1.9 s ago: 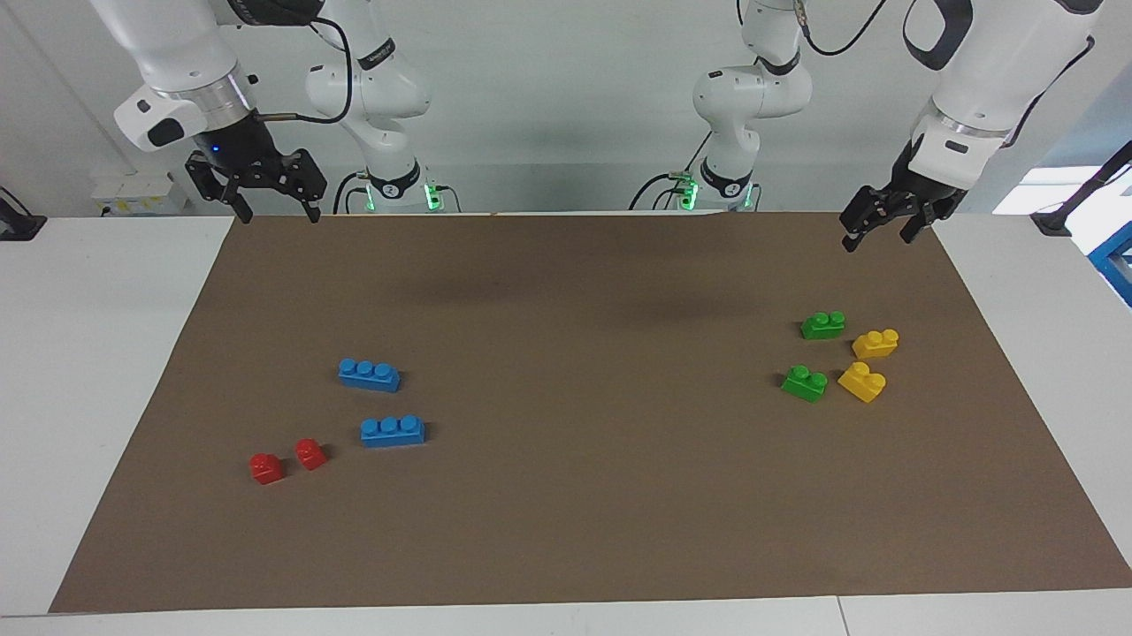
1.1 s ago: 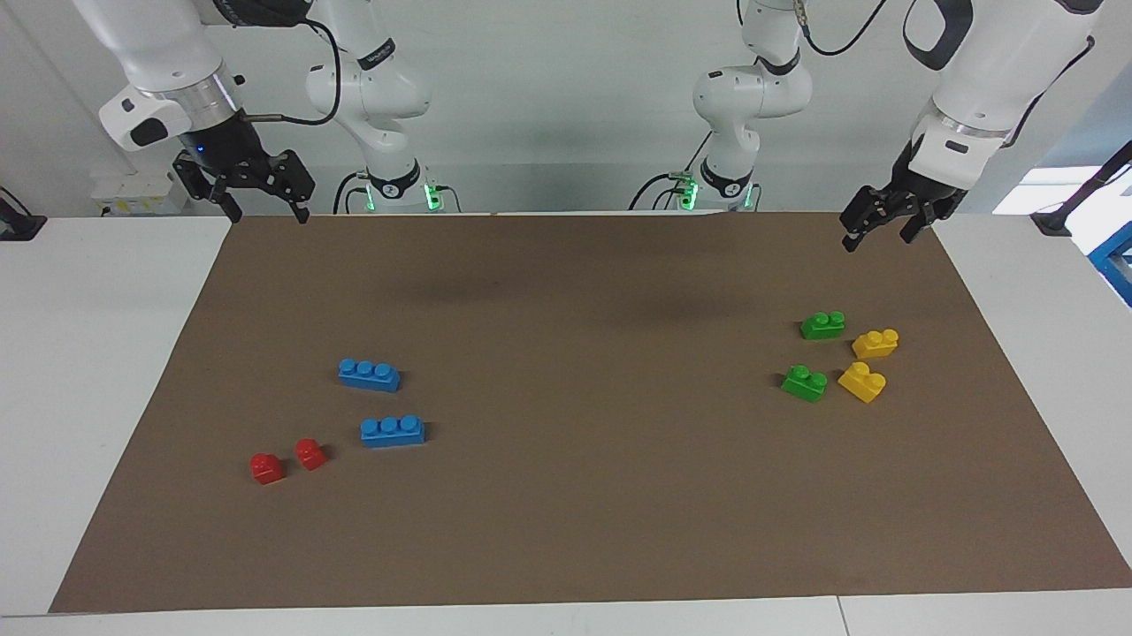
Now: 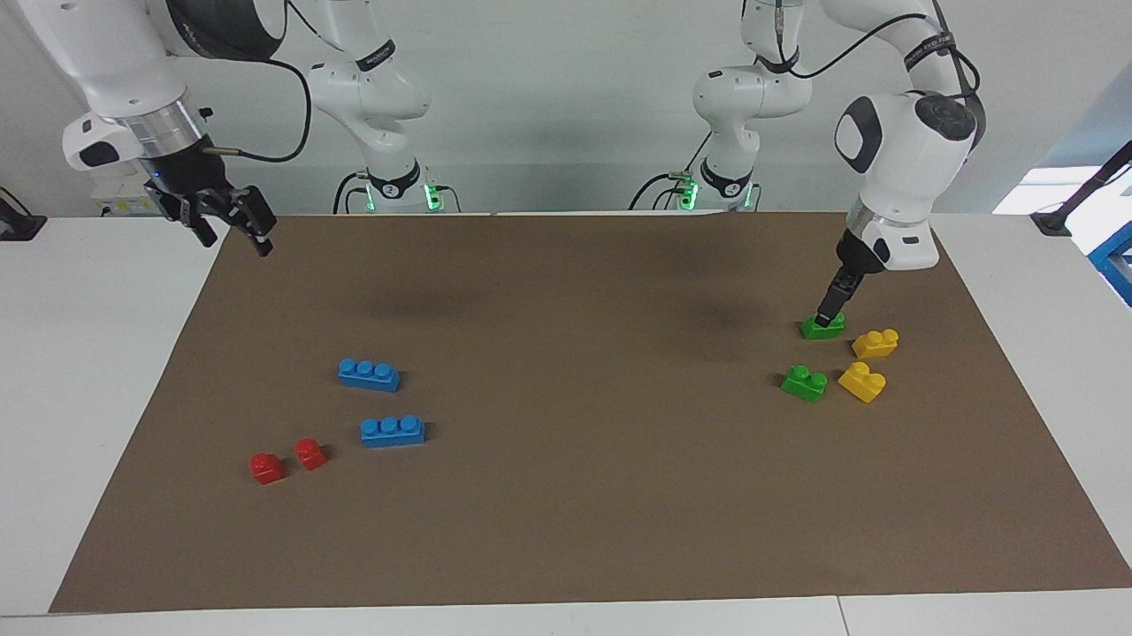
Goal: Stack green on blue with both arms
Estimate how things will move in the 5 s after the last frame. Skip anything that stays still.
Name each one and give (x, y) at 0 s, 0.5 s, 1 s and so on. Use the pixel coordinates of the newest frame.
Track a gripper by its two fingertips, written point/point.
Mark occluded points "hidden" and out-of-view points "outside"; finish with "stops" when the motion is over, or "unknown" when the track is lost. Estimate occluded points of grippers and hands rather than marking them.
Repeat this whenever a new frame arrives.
green toy brick: (805, 383) (805, 383) (805, 383) (805, 383) (805, 383) (805, 383) (805, 383) (800, 383) (777, 371) (726, 344) (686, 330)
robot's left gripper: (824, 323)/(843, 293) (825, 374)/(830, 339) (817, 393)/(822, 358) (810, 396)/(816, 359) (816, 407)/(820, 369) (815, 408)/(818, 373) (814, 401)/(815, 386) (813, 402)/(815, 388) (790, 385)/(791, 369) (742, 357)/(738, 340) (702, 344)/(697, 328)
robot's right gripper: (213, 242)/(265, 250) (265, 289)/(286, 319) (305, 336)/(306, 375) (344, 378)/(343, 421) (359, 392)/(356, 436) (367, 393)/(362, 439) (370, 395)/(365, 439) (370, 404)/(365, 447) (383, 410)/(378, 453) stops

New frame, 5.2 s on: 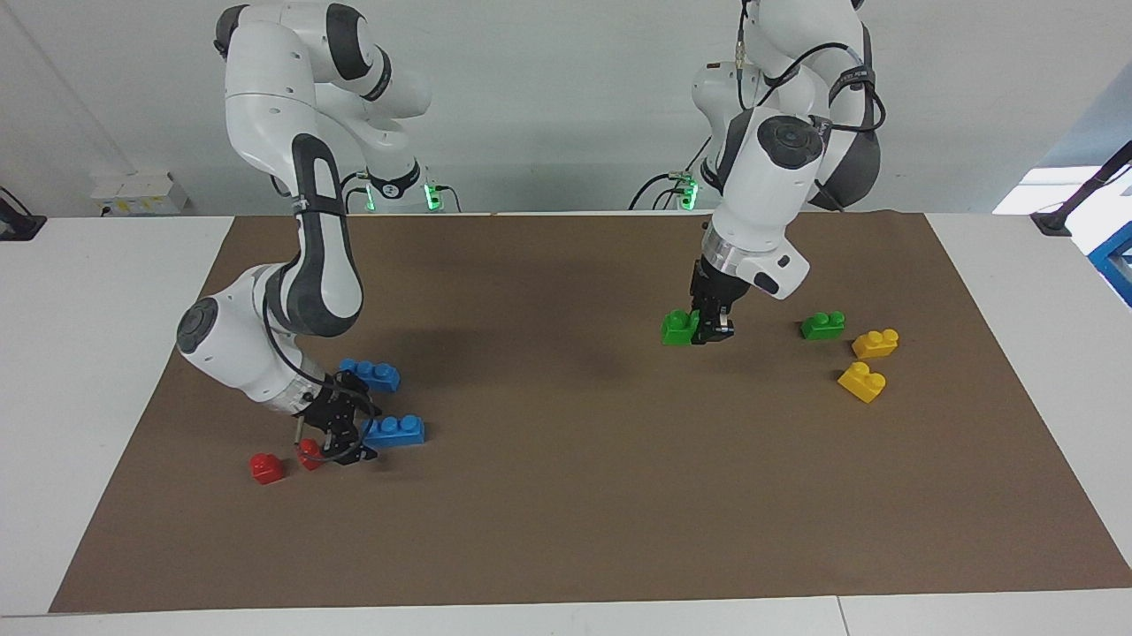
blue toy brick: (393, 431) (393, 428) (398, 426) (463, 411) (537, 390) (558, 389) (568, 384) stops
green toy brick: (683, 329) (678, 325) (677, 325) (679, 325) (679, 325) (661, 323) (629, 327) (605, 344) (587, 354) (571, 350) (572, 353)
robot's left gripper: (699, 343)/(695, 326) (693, 340)/(689, 324) (693, 340)/(689, 324) (696, 340)/(692, 324) (698, 339)/(693, 323) (681, 337)/(674, 321) (638, 337)/(632, 322) (616, 356)/(612, 341) (603, 371)/(600, 356) (585, 364)/(584, 349) (585, 368)/(584, 353)
robot's right gripper: (377, 416)/(372, 456) (372, 430)/(373, 446) (377, 427)/(377, 444) (450, 408)/(449, 426) (520, 387)/(520, 405) (536, 387)/(535, 403) (552, 379)/(552, 394) stops

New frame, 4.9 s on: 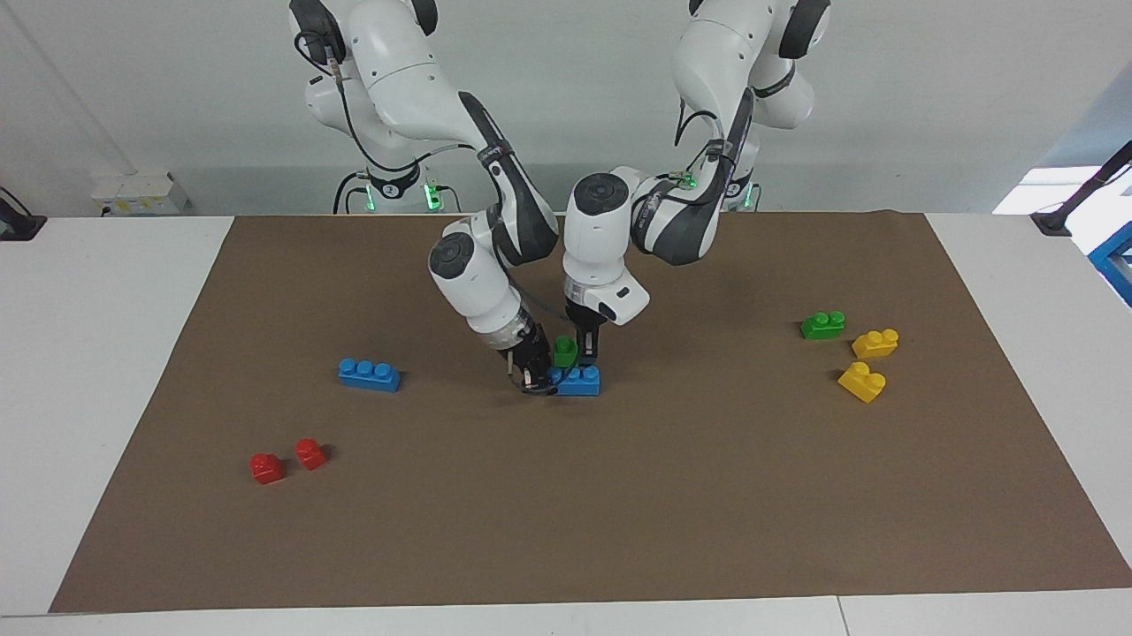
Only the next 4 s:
green toy brick: (571, 352) (576, 359) (582, 366) stops
robot's left gripper: (584, 366)/(583, 352) (588, 374)/(587, 359) (595, 382)/(594, 368) (599, 387)/(597, 361) (631, 379)/(626, 340) (724, 367)/(721, 324) (819, 326)/(844, 292) (842, 274)/(889, 256) (845, 239)/(901, 233)
robot's right gripper: (553, 378)/(552, 393) (553, 378)/(553, 393) (554, 378)/(553, 393) (552, 377)/(551, 395) (545, 364)/(543, 405) (505, 371)/(501, 415) (402, 370)/(419, 405) (320, 352)/(364, 367) (285, 298)/(342, 304)

